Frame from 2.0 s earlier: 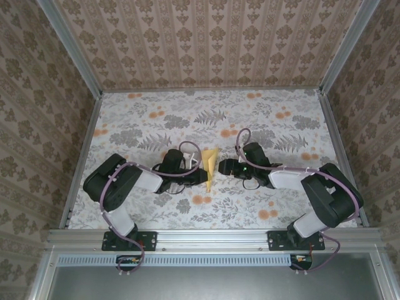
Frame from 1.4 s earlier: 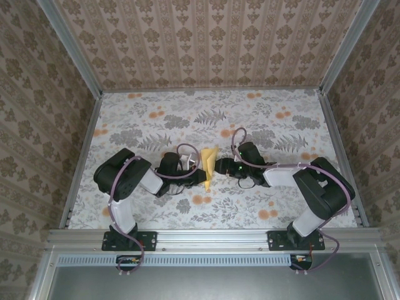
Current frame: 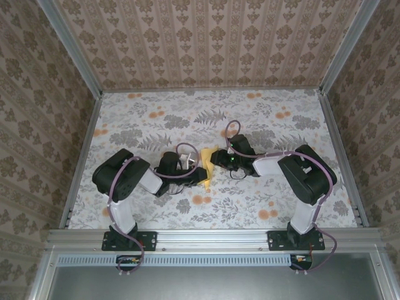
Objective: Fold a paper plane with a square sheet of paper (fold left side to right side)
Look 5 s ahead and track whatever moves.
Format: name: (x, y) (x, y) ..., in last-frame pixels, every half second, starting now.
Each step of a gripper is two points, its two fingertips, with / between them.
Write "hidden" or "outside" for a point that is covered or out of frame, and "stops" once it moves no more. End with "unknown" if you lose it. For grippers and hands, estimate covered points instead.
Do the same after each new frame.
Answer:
robot's left gripper: (208, 177)/(210, 176) (203, 171)/(207, 168) (205, 167)/(209, 164) (205, 164)/(207, 162) (206, 160)/(206, 160) (204, 160)/(204, 160) (202, 159)/(202, 159) stops
robot's right gripper: (211, 160)/(217, 162) (211, 160)/(217, 162) (211, 160)/(217, 162) (211, 160)/(217, 162) (211, 159)/(217, 162) (209, 152)/(219, 156) (206, 151)/(217, 156) (205, 149)/(215, 155) (203, 148)/(213, 154) (202, 150)/(213, 156) (201, 151)/(213, 156)

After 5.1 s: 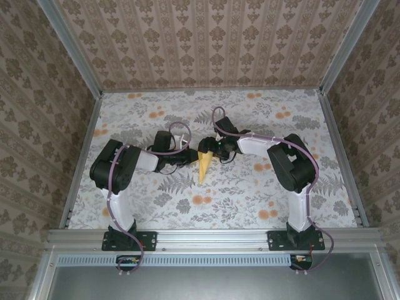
robot's left gripper: (201, 157)/(201, 157) (201, 158)/(201, 158) (201, 158)/(201, 158) (201, 158)/(201, 158) (201, 159)/(201, 159) (201, 159)/(201, 159) (201, 159)/(201, 159) (201, 159)/(201, 159) (201, 159)/(202, 159) (194, 162)/(199, 160) (200, 171)/(206, 170)
robot's right gripper: (201, 151)/(213, 156) (200, 151)/(213, 156) (200, 151)/(213, 156) (200, 151)/(213, 156) (202, 151)/(215, 156) (208, 152)/(215, 154) (207, 151)/(212, 152) (209, 153)/(214, 155) stops

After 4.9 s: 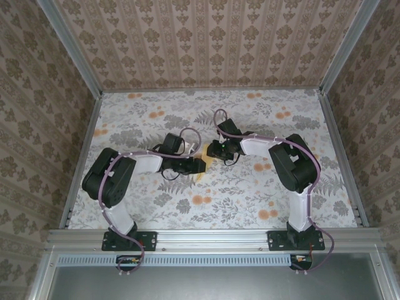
robot's left gripper: (200, 171)/(206, 170) (201, 170)/(203, 170) (200, 170)/(201, 170) (200, 169)/(201, 169) (200, 169)/(200, 169) (201, 169)/(201, 169) (200, 169)/(200, 169) (192, 168)/(194, 168) (201, 173)/(201, 173) (199, 175)/(200, 175) (197, 175)/(198, 175)
robot's right gripper: (209, 155)/(214, 156) (209, 155)/(214, 156) (210, 154)/(216, 156) (204, 156)/(209, 158) (201, 160)/(205, 161) stops

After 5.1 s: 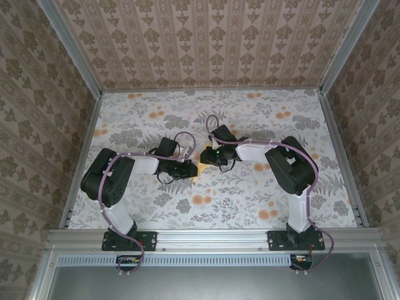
robot's right gripper: (203, 161)/(207, 162) (207, 161)/(210, 162) (203, 162)/(205, 162) (202, 165)/(204, 165) (204, 164)/(206, 165) (208, 161)/(210, 161) (210, 158)/(212, 159) (214, 154)/(216, 154) (217, 150)/(219, 151) (219, 148)/(221, 148) (222, 145)/(224, 145)

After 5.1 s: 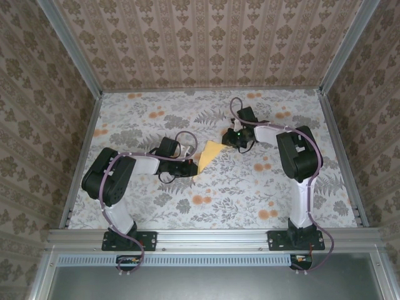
robot's left gripper: (198, 173)/(198, 173) (198, 173)/(198, 173) (198, 173)/(198, 173) (195, 173)/(196, 173) (196, 176)/(197, 176) (195, 178)/(197, 177) (194, 177)/(195, 177) (192, 178)/(193, 177) (184, 175)/(186, 174) (169, 160)/(178, 158) (164, 157)/(176, 155)
robot's right gripper: (224, 143)/(226, 144) (228, 144)/(230, 145) (207, 154)/(209, 155) (206, 157)/(208, 158) (207, 157)/(209, 158) (207, 157)/(209, 158) (207, 157)/(210, 158) (207, 157)/(210, 158) (210, 153)/(214, 154) (209, 149)/(223, 151) (205, 155)/(217, 156)

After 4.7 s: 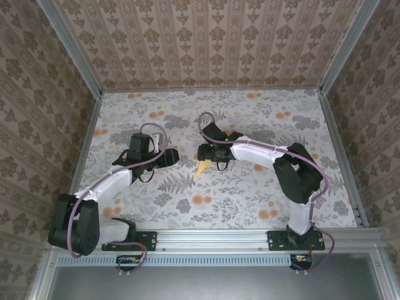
yellow paper plane: (209, 156) (209, 156) (200, 159) (207, 165) (214, 168) (214, 168) (215, 161) (217, 148) (219, 140) (221, 136) (221, 135)
robot's left gripper: (166, 158)/(177, 155) (163, 158)/(176, 155) (162, 156)/(175, 154) (161, 155)/(174, 152) (157, 155)/(174, 151) (155, 154)/(173, 150) stops
robot's right gripper: (203, 155)/(219, 156) (209, 155)/(215, 156) (204, 150)/(204, 150) (220, 168)/(223, 168) (218, 163)/(229, 163) (210, 179)/(223, 176) (211, 180)/(219, 179) (214, 165)/(215, 165) (222, 144)/(223, 144) (221, 145)/(224, 145) (220, 147)/(226, 146)

